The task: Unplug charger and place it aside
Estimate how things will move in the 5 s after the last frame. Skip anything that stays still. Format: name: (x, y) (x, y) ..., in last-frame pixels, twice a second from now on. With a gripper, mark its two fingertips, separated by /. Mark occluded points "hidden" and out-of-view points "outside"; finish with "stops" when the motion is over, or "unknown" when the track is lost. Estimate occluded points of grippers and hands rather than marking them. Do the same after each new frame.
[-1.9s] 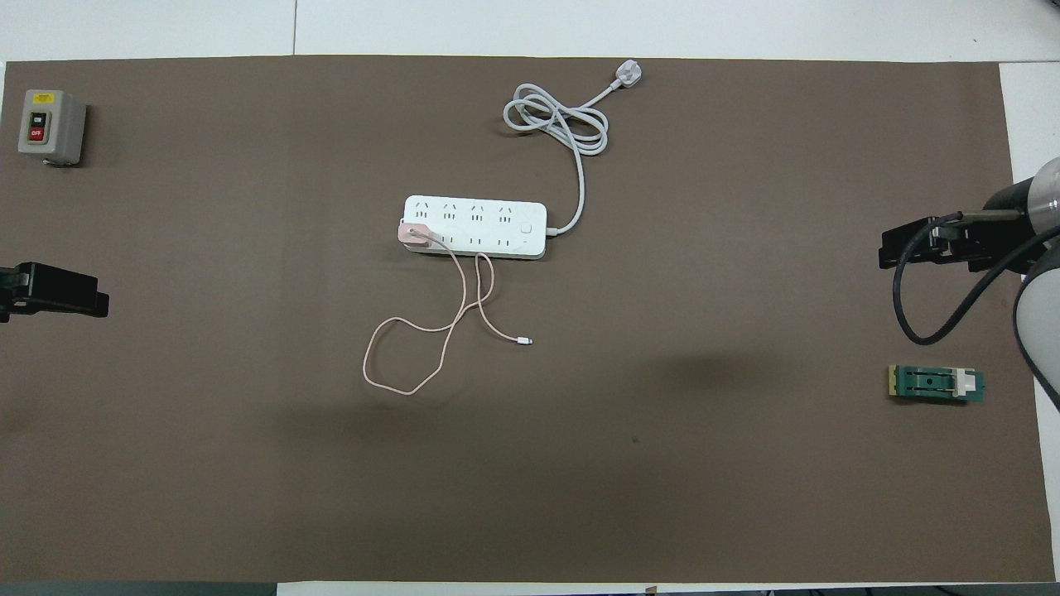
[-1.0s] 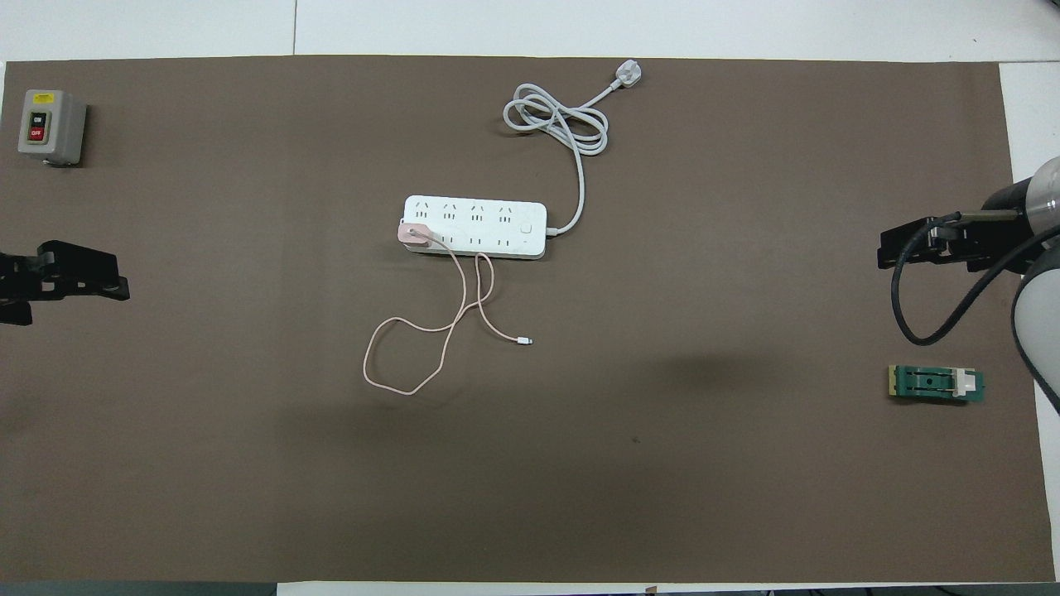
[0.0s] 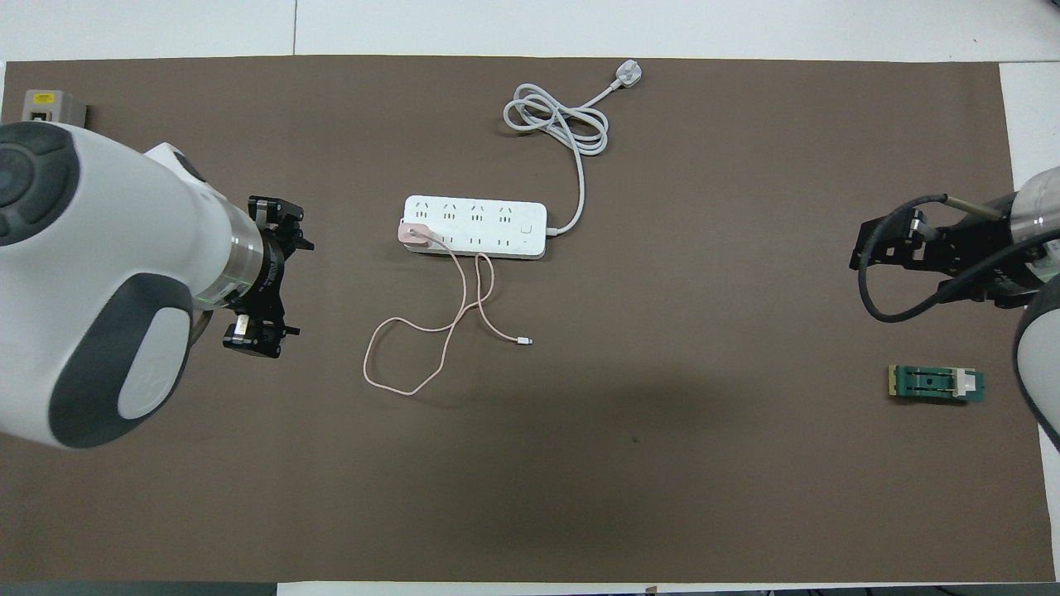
robot's left gripper: (305, 247)/(293, 325) (346, 213)/(346, 283) (381, 194)/(384, 260) (404, 202)/(406, 264) (408, 203)/(410, 262) (410, 197)/(412, 253) (414, 209)/(416, 257) (418, 222)/(418, 245) stops
robot's right gripper: (934, 292)/(854, 260) (812, 325)/(762, 259) (703, 308)/(684, 237) (633, 286)/(624, 220) (582, 259)/(579, 196) (561, 234)/(559, 174) (535, 248)/(535, 193) (523, 249)/(519, 193) (516, 252)/(512, 196) (514, 256)/(511, 201) (523, 245)/(524, 189)

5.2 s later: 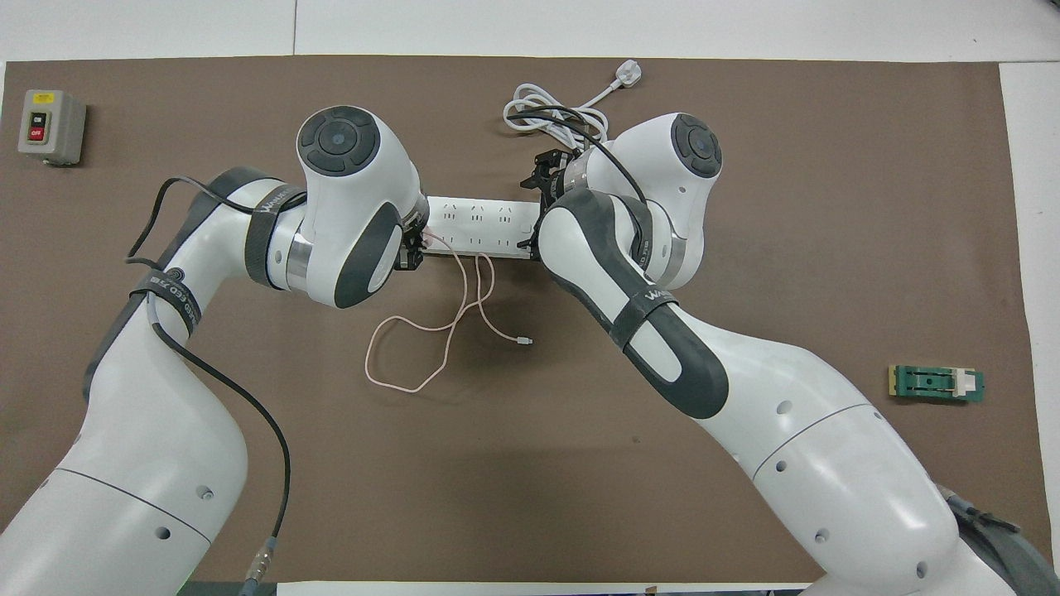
robot's right gripper: (523, 243)/(525, 187) (515, 247)/(519, 192) (503, 260)/(506, 205) (507, 266)/(503, 211) (517, 261)/(506, 206) (524, 256)/(512, 201) (524, 254)/(517, 199) stops

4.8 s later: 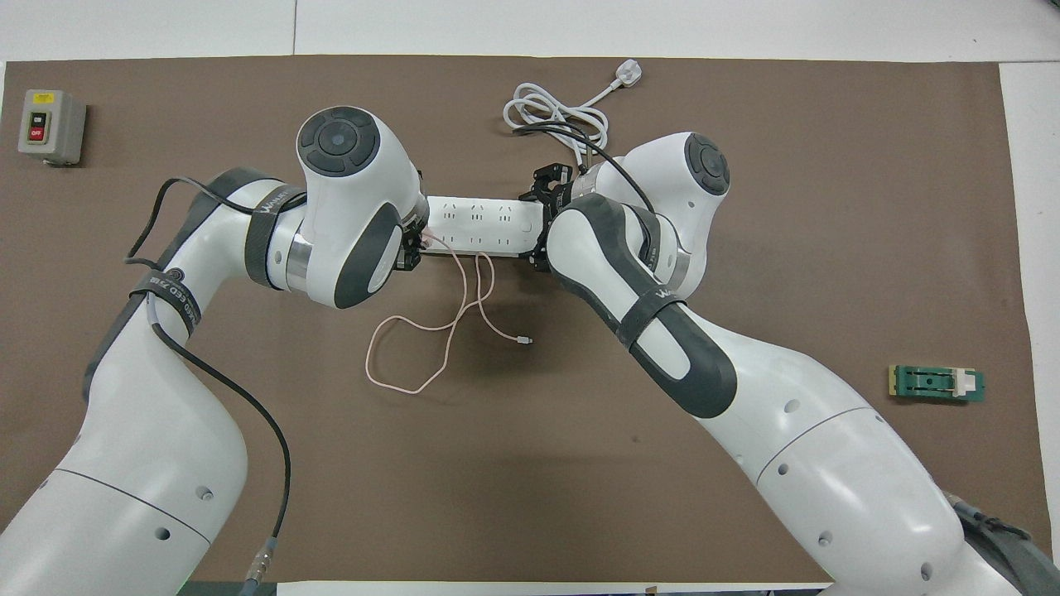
pink charger with cable: (414, 233) (410, 232) (347, 241) (264, 230) (208, 260) (197, 304) (199, 341) (211, 341) (229, 343) (230, 348) (220, 353)
robot's left gripper: (419, 224)/(417, 243) (418, 223)/(416, 242) (348, 237)/(340, 260) (284, 225)/(269, 245) (228, 254)/(207, 266) (181, 321)/(159, 323) (212, 350)/(191, 349) (221, 349)/(200, 348) (239, 346)/(220, 345) (242, 345)/(213, 344) (245, 336)/(189, 334)
robot's right gripper: (524, 253)/(524, 202) (524, 253)/(524, 202) (524, 253)/(524, 201) (526, 252)/(526, 197) (531, 247)/(532, 191) (582, 244)/(585, 181) (688, 241)/(682, 169) (780, 267)/(734, 204) (855, 263)/(784, 230) (878, 271)/(799, 260) (913, 266)/(834, 259)

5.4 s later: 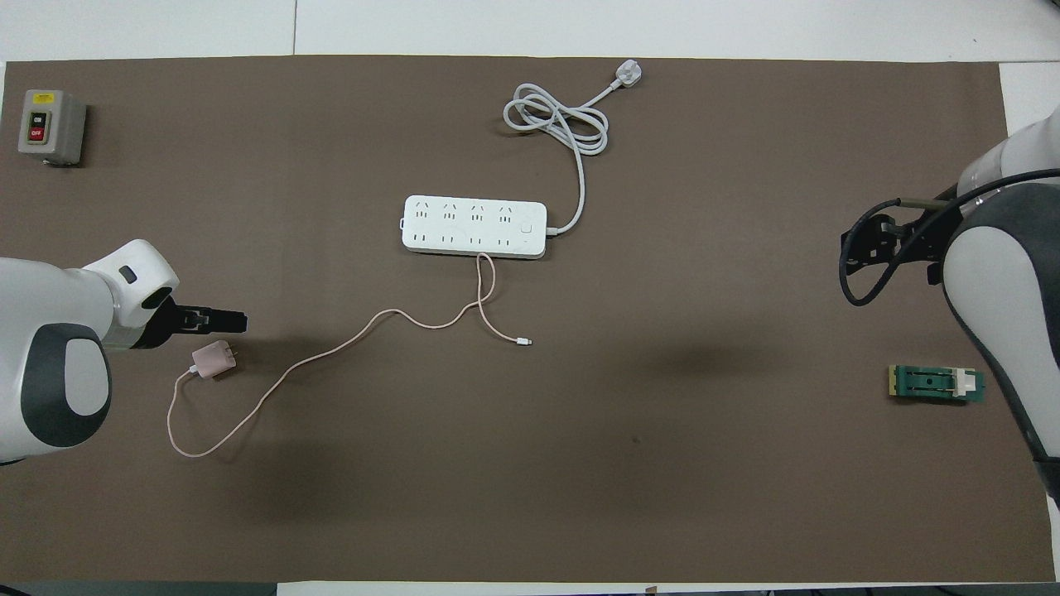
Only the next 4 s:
robot's left gripper: (239, 322)/(182, 321) (198, 298)/(131, 307) (158, 293)/(79, 308) (111, 309)/(18, 324) (101, 303)/(8, 318) (103, 303)/(9, 317) (111, 304)/(19, 316) stops
robot's right gripper: (927, 274)/(848, 265) (933, 280)/(852, 271) (925, 287)/(848, 280) (931, 275)/(855, 269) (950, 268)/(873, 261) (958, 256)/(880, 254) (1008, 256)/(928, 258) (1004, 254)/(924, 256) (997, 252)/(917, 256)

